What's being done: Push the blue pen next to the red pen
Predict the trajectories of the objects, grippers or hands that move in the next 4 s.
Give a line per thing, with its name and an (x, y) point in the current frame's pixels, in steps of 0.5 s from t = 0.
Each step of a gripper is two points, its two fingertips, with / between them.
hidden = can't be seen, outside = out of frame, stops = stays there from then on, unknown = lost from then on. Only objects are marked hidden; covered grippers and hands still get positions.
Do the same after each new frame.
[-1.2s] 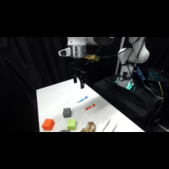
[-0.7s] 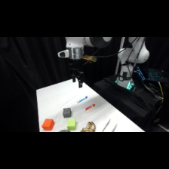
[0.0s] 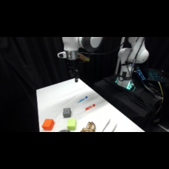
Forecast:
blue pen: (82, 100) (82, 100) (82, 100) (82, 100) (82, 100) (83, 100) (85, 102) (87, 104) (88, 105)
gripper: (72, 76)/(76, 82) (73, 76)/(77, 81) (72, 79)/(76, 84) (73, 83)/(77, 88) (74, 88)/(79, 92) (76, 91)/(80, 96) (77, 94)/(82, 99) (79, 96)/(84, 101) (84, 100)/(90, 106)

